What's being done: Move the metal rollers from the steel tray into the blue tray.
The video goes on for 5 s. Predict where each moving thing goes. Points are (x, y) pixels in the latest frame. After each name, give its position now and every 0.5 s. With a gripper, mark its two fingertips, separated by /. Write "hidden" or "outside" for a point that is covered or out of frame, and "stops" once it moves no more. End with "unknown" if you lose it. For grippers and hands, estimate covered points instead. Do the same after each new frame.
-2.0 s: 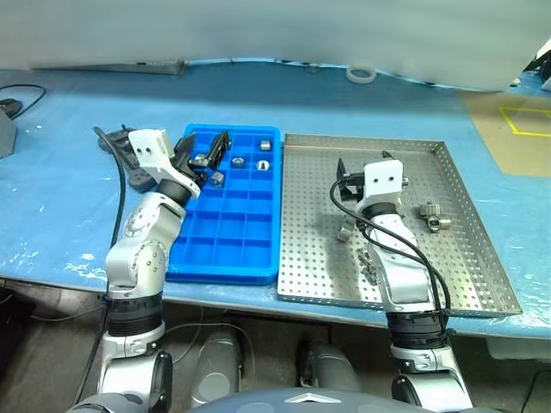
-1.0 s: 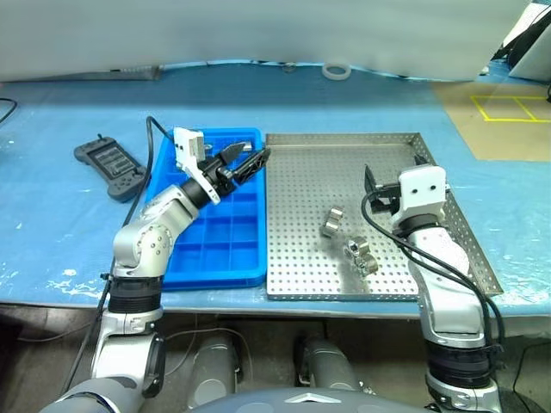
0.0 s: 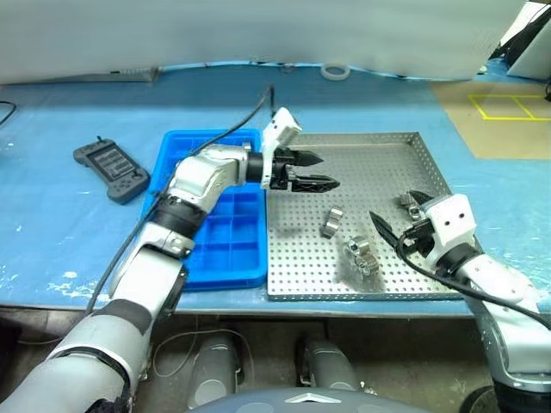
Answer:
metal roller: (335, 214) (327, 213) (321, 210) (317, 208) hidden hidden hidden hidden (318, 206) (310, 151) (328, 103)
metal roller: (330, 228) (323, 225) (316, 224) (313, 223) (311, 222) (307, 223) hidden hidden hidden hidden (328, 127)
metal roller: (357, 247) (351, 243) (349, 241) (347, 240) (345, 239) (336, 236) (321, 232) (316, 231) (335, 214) (327, 145) (336, 77)
metal roller: (367, 264) (360, 259) (357, 257) (355, 256) (354, 256) (345, 252) (331, 247) (326, 246) (350, 225) (344, 141) (344, 50)
left gripper: (323, 160)/(340, 183) (332, 209)/(337, 237) (326, 206)/(336, 226) (323, 204)/(335, 217) (317, 206)/(316, 220) (309, 209)/(301, 224) (301, 209)/(290, 224) (299, 211)/(288, 225) (320, 199)/(315, 213) (312, 147)/(313, 160) (329, 104)/(337, 107)
right gripper: (369, 211)/(410, 191) (381, 225)/(426, 210) (379, 227)/(425, 213) (376, 229)/(422, 216) (369, 232)/(413, 220) (366, 239)/(411, 227) (367, 246)/(413, 235) (364, 243)/(411, 231) (360, 237)/(405, 225) (353, 220)/(395, 204) (332, 177)/(372, 158)

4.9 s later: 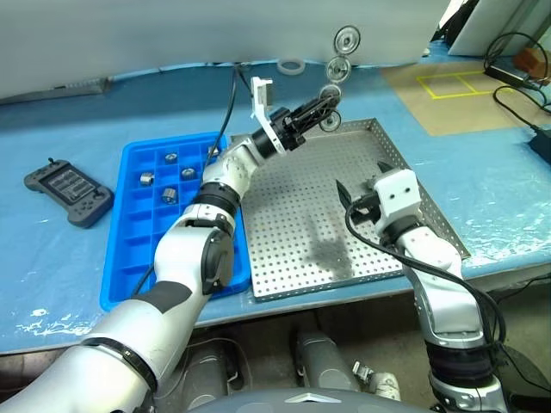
metal roller: (331, 96) (319, 133) (323, 136) (324, 136) (334, 143) (304, 125) (297, 132) (300, 148) (299, 153) (300, 153) (317, 138)
metal roller: (330, 120) (320, 155) (325, 157) (326, 157) (336, 163) (346, 209) (355, 221) (353, 244) (381, 235) (360, 236) (372, 232)
metal roller: (338, 69) (325, 111) (329, 114) (330, 114) (342, 122) (315, 109) (313, 120) (317, 137) (315, 142) (317, 143) (336, 125)
metal roller: (347, 40) (331, 87) (335, 90) (336, 90) (352, 98) (327, 91) (330, 106) (336, 125) (334, 130) (335, 131) (356, 110)
left gripper: (331, 96)/(340, 100) (319, 132)/(327, 137) (321, 135)/(331, 139) (323, 136)/(331, 139) (333, 142)/(343, 146) (302, 124)/(311, 128) (296, 130)/(305, 136) (298, 146)/(307, 152) (297, 151)/(307, 157) (298, 151)/(307, 157) (315, 135)/(325, 141)
right gripper: (337, 180)/(378, 162) (312, 163)/(350, 145) (312, 162)/(340, 147) (314, 162)/(337, 150) (325, 169)/(346, 156) (338, 216)/(355, 199) (347, 229)/(363, 211) (344, 250)/(362, 235) (371, 240)/(392, 229) (350, 220)/(378, 207) (357, 155)/(362, 152)

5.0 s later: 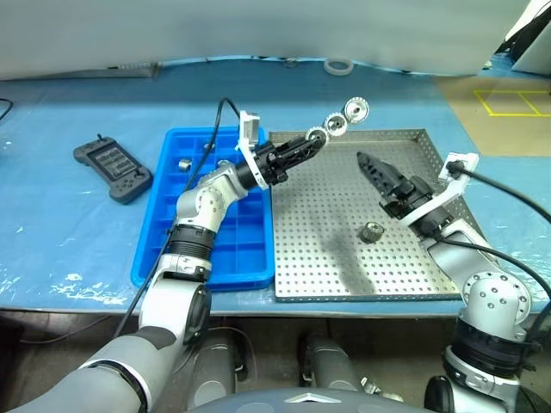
metal roller: (317, 138) (322, 142) (324, 139) (328, 145) (327, 151) (287, 154) (243, 174) (180, 173) (174, 194) (180, 203) hidden
metal roller: (336, 125) (343, 129) (344, 125) (350, 133) (350, 138) (348, 147) (344, 157) (333, 175) (324, 172) (324, 176) (316, 176)
metal roller: (356, 110) (364, 115) (365, 111) (373, 120) (374, 125) (369, 134) (363, 144) (347, 161) (337, 157) (337, 161) (326, 160)
left gripper: (315, 135)/(325, 141) (321, 141)/(330, 146) (323, 137)/(331, 142) (327, 144)/(336, 149) (327, 148)/(336, 154) (287, 148)/(296, 159) (242, 166)/(250, 182) (180, 167)/(189, 177) (176, 188)/(185, 197) (183, 190)/(195, 202) (255, 150)/(266, 160)
right gripper: (357, 155)/(362, 152) (355, 132)/(361, 129) (338, 129)/(345, 125) (338, 132)/(346, 129) (337, 135)/(345, 132) (336, 145)/(344, 142) (332, 156)/(341, 154) (323, 174)/(333, 171) (313, 172)/(325, 169) (314, 176)/(326, 171) (307, 178)/(322, 170)

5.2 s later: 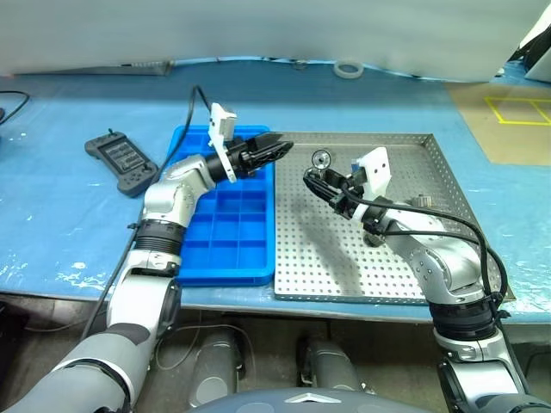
metal roller: (313, 176) (310, 181) (308, 185) (307, 192) (307, 192) (307, 192) (307, 188) (309, 185) (319, 191) (323, 179) (319, 180)
metal roller: (321, 160) (319, 164) (317, 169) (315, 176) (315, 176) (315, 176) (306, 162) (280, 143) (222, 157) (196, 210) (193, 221)
left gripper: (283, 134)/(294, 144) (302, 143)/(312, 153) (317, 153)/(325, 161) (322, 153)/(329, 159) (325, 156)/(331, 162) (328, 159)/(334, 165) (318, 147)/(324, 152) (290, 129)/(297, 134) (231, 142)/(238, 149) (205, 198)/(213, 205) (202, 210)/(211, 217)
right gripper: (304, 179)/(320, 169) (302, 183)/(320, 174) (299, 187)/(318, 177) (298, 194)/(316, 184) (298, 194)/(316, 184) (298, 194)/(316, 184) (298, 192)/(315, 180) (299, 190)/(315, 178) (308, 196)/(324, 184) (314, 182)/(329, 172) (309, 183)/(326, 173)

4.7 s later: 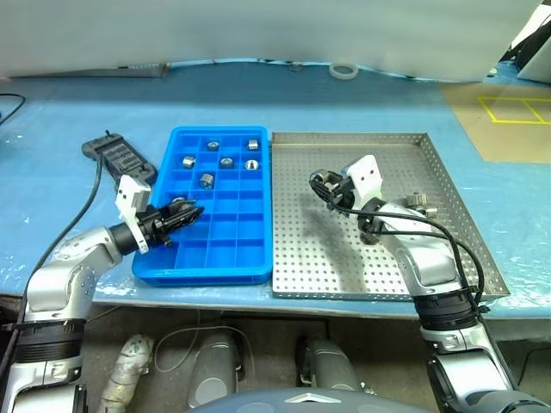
metal roller: (319, 180) (319, 181) (314, 178) (305, 170) (298, 166) (300, 166) (302, 164) (302, 162) (301, 161) (273, 156) (210, 185)
metal roller: (188, 215) (197, 225) (197, 225) (196, 225) (196, 225) (196, 225) hidden hidden hidden (193, 226) (195, 225)
left gripper: (195, 201)/(204, 209) (207, 215)/(215, 223) (228, 177)/(237, 188) (259, 162)/(269, 171) (287, 166)/(295, 172) (299, 163)/(308, 168) (306, 161)/(315, 164) (306, 158)/(314, 161) (305, 157)/(314, 160) (276, 151)/(285, 157) (211, 177)/(223, 187)
right gripper: (310, 182)/(326, 173) (309, 183)/(325, 173) (304, 181)/(321, 171) (295, 175)/(311, 162) (290, 174)/(304, 157) (293, 178)/(305, 158) (296, 176)/(307, 154) (295, 175)/(308, 152) (289, 178)/(305, 152) (286, 186)/(306, 159) (296, 191)/(315, 168)

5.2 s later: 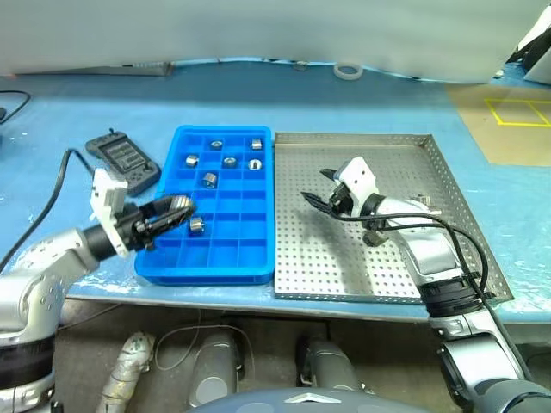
metal roller: (375, 236) (383, 243) (381, 241) (384, 243) (366, 232) (367, 232) (367, 231) (358, 219) (341, 200) (278, 188) (244, 188)
metal roller: (181, 206) (159, 237) (176, 249) (180, 247) hidden hidden hidden hidden (158, 259) (178, 248) (183, 244)
metal roller: (196, 225) (208, 220) (205, 221) (208, 221) hidden hidden hidden hidden (185, 229) (205, 221) (210, 219)
left gripper: (182, 197)/(195, 209) (159, 228)/(174, 239) (163, 228)/(182, 245) (214, 172)/(232, 194) (278, 183)/(294, 206) (281, 183)/(297, 206) (278, 183)/(294, 204) (264, 176)/(279, 197) (242, 165)/(257, 185) (178, 176)/(201, 192) (152, 182)/(180, 196)
right gripper: (301, 192)/(320, 170) (287, 199)/(302, 175) (285, 200)/(303, 177) (308, 202)/(325, 178) (364, 232)/(386, 212) (359, 238)/(383, 222) (346, 234)/(371, 218) (335, 220)/(356, 204) (321, 199)/(336, 185) (261, 194)/(267, 176) (227, 194)/(234, 176)

